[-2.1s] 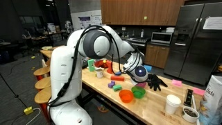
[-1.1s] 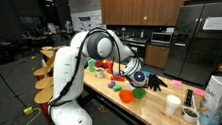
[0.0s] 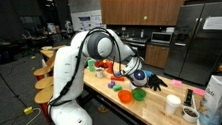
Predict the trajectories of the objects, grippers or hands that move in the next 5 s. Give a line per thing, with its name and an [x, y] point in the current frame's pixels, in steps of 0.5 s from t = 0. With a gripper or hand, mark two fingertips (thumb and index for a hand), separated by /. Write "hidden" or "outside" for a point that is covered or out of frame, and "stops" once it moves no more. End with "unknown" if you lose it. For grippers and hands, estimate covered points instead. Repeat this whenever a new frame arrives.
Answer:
green bowl: [139, 94] [139, 96] [139, 96] [139, 96] [140, 97] [141, 100] [143, 103] stops
pink bowl: hidden [139, 85] [132, 83] [131, 84] [135, 86] [140, 90] [147, 95] hidden hidden hidden hidden
hand on the left: outside [138, 43]/[136, 45] [123, 41]/[121, 42] outside outside outside [43, 42]/[41, 44] [35, 42]/[34, 43] outside outside outside
gripper: [142, 86]/[142, 86] [147, 87]/[147, 87] [136, 82]/[137, 82] [136, 83]/[136, 83] [138, 85]/[139, 85] [146, 89]/[147, 90] [155, 95]/[155, 95] [156, 95]/[157, 95] [156, 95]/[157, 95] [156, 95]/[157, 95] [155, 93]/[158, 94]

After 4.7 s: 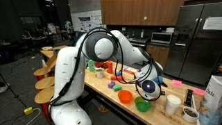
stack of white paper cups: [172, 104] [172, 104] [176, 107] [178, 109] stops
hand on the left: outside outside outside outside [33, 41]/[35, 42] outside outside outside [113, 35]/[115, 36] [128, 36]/[130, 37] [151, 38]/[153, 39]
gripper: [156, 94]/[157, 94] [154, 94]/[160, 95] [156, 96]/[169, 97] [165, 95]/[180, 94] [173, 85]/[189, 79] [162, 66]/[172, 55] [145, 66]/[154, 56] [138, 75]/[148, 67] [142, 79]/[153, 72] [139, 82]/[148, 75] [137, 82]/[145, 76]

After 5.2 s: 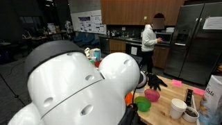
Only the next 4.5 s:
hand on the left: [161, 39]/[163, 40] [192, 40]/[195, 41] outside outside outside outside outside outside outside outside
gripper: [137, 83]/[145, 76] [138, 82]/[146, 75] [140, 63]/[145, 54] [138, 43]/[140, 33] [128, 34]/[128, 25] [127, 37]/[127, 29] [131, 36]/[132, 28] [130, 34]/[132, 26] [131, 30]/[134, 21] [132, 29]/[135, 20]

